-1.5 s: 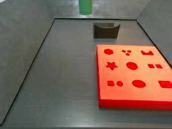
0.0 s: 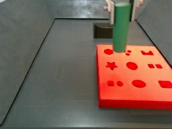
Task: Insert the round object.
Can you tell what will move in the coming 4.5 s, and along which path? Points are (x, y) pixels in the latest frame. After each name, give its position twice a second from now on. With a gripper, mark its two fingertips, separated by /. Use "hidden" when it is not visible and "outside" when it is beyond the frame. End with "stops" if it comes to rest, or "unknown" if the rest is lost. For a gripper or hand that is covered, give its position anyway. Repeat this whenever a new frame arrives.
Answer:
green cylinder: (121, 27) (128, 27) (135, 27) (134, 43) (138, 49) (140, 52) (138, 53) (135, 54) (134, 58) (133, 62)
red board with shaped holes: (134, 77) (134, 77) (134, 77) (134, 77) (134, 77) (134, 77) (134, 77) (133, 77) (132, 79) (132, 80)
robot gripper: (112, 25)/(132, 22) (119, 25)/(139, 23) (127, 26)/(145, 23) (127, 43)/(144, 41) (132, 48)/(148, 47) (133, 50)/(149, 50) (131, 52)/(147, 53) (128, 54)/(143, 56) (127, 58)/(141, 61) (126, 62)/(139, 67)

